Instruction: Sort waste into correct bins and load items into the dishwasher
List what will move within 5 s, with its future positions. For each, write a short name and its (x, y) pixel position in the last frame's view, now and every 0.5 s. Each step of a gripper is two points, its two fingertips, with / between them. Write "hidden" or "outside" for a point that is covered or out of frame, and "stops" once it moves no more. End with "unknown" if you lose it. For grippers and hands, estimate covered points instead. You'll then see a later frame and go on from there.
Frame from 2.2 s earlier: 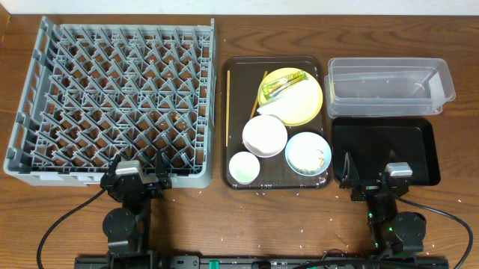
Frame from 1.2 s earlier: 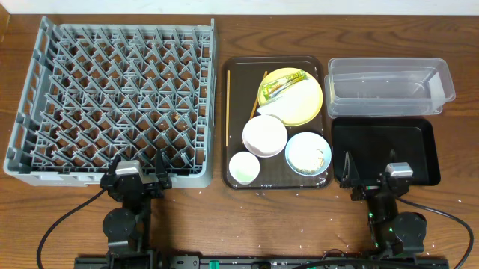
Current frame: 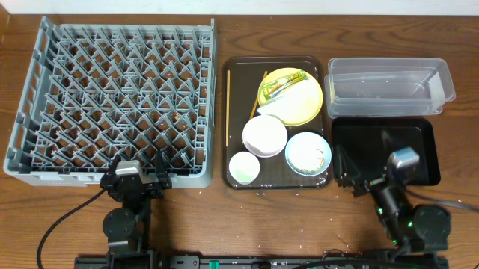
yellow-green snack wrapper: (284, 84) (284, 84) (284, 84) (284, 84) hidden hidden (373, 72) (367, 83) stops
white paper napkin: (286, 101) (286, 101) (286, 101) (286, 101) (282, 103) (285, 105) (359, 89) (367, 96) stops
light blue bowl: (308, 154) (308, 154) (308, 154) (308, 154) (308, 154) (308, 154) (308, 154) (308, 154) (308, 154) (312, 153) (330, 148)
robot's right gripper: (338, 144)/(379, 131) (320, 96)/(355, 84) (275, 70)/(305, 66) (272, 84)/(298, 96) (278, 91)/(294, 100) (290, 83)/(290, 83) (380, 74)/(380, 74) (361, 61)/(381, 81) (288, 150)/(313, 146) (287, 174)/(295, 169) (297, 171)/(297, 171)

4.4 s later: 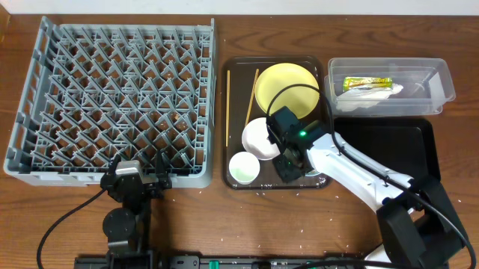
light blue bowl: (308, 154) (326, 149) (344, 144) (358, 142) (371, 140) (376, 140) (376, 139) (359, 136) (332, 132) (316, 150) (311, 164)
robot's right gripper: (284, 173)/(296, 167) (296, 173)/(296, 173) (317, 151)/(317, 151) (357, 140)/(357, 140) (375, 136)/(375, 136) (380, 132)/(380, 132) (383, 129)/(383, 129) (384, 128)/(384, 128) (334, 126)/(334, 126) (297, 152)/(297, 152) (286, 165)/(295, 164)

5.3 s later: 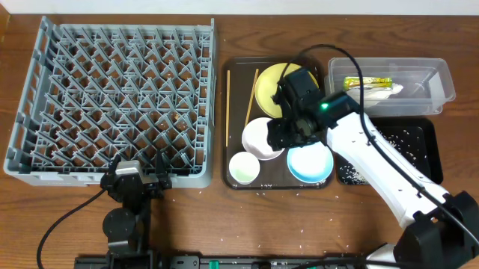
white cup: (244, 167) (244, 167) (244, 172) (256, 144) (267, 115) (265, 102) (235, 114) (220, 129) (217, 132) (196, 112) (160, 81)
robot's left gripper: (121, 155)/(158, 151) (121, 155)/(158, 151) (121, 155)/(158, 151) (130, 152)/(166, 150) (178, 156)/(185, 152) (207, 123)/(209, 114) (218, 145)/(215, 123) (218, 141)/(214, 121) (216, 137)/(214, 128) (201, 120)/(199, 115) (152, 87)/(150, 78)
robot's right gripper: (268, 141)/(287, 138) (251, 172)/(258, 171) (255, 172)/(255, 172) (290, 122)/(290, 122) (282, 114)/(282, 114) (275, 102)/(275, 102) (240, 116)/(240, 116) (222, 134)/(222, 134) (221, 135)/(222, 135) (267, 96)/(273, 100) (263, 110)/(280, 109)

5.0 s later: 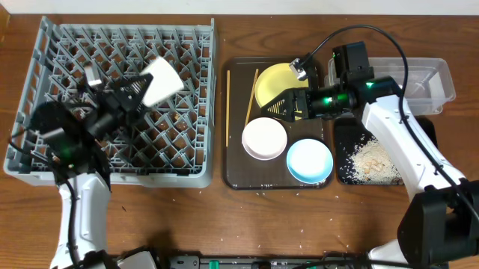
white cup: (160, 81) (174, 95) (176, 139) (177, 154) (182, 157) (183, 159) (182, 161) (182, 161) (182, 161) (182, 161) hidden
robot's left gripper: (152, 87)/(150, 78) (161, 98)/(166, 83) (160, 143)/(182, 134) (165, 151)/(187, 145) (170, 156)/(193, 149) (169, 156)/(201, 146) (172, 135)/(208, 125) (216, 123)/(243, 121) (242, 127)/(261, 126) (247, 135)/(249, 135) (233, 108)/(235, 108)
robot's right gripper: (263, 110)/(280, 109) (267, 116)/(288, 114) (269, 117)/(291, 116) (269, 118)/(291, 117) (270, 119)/(292, 118) (271, 120)/(294, 119) (279, 123)/(308, 121) (308, 104)/(341, 107) (365, 95)/(407, 110) stops

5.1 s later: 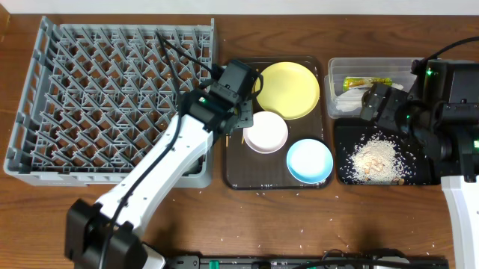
pale pink bowl: (266, 132) (266, 132) (271, 129) (271, 117) hidden (153, 92) (162, 100) (159, 104) (159, 106) (160, 107) (163, 108)
robot's left gripper: (228, 110)/(242, 109) (242, 136)/(259, 134) (251, 136)/(253, 136) (245, 112)/(246, 112) (136, 98)/(137, 98) (151, 89)/(152, 89) (159, 93)/(160, 93) (156, 99)/(157, 99) (154, 97)/(154, 97) (154, 97)/(154, 97) (160, 104)/(160, 104)

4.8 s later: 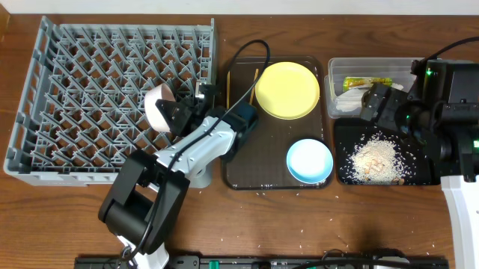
light blue bowl: (310, 161) (310, 161) (310, 161) (310, 161) (310, 161) (311, 159) (306, 147) (253, 104) (187, 66) (167, 62) (174, 71)
pale pink bowl: (160, 108) (168, 109) (178, 115) (186, 122) (188, 126) (188, 126) (188, 126) (188, 126) hidden (188, 126) (188, 126)
robot's left gripper: (158, 104)/(159, 104) (171, 106)/(173, 107) (178, 110)/(192, 112) (183, 108)/(212, 106) (273, 136)/(294, 135) (287, 159)/(301, 157) (295, 158)/(296, 158) (224, 102)/(225, 102) (146, 52)/(147, 52) (152, 62)/(153, 62) (158, 67)/(162, 68)

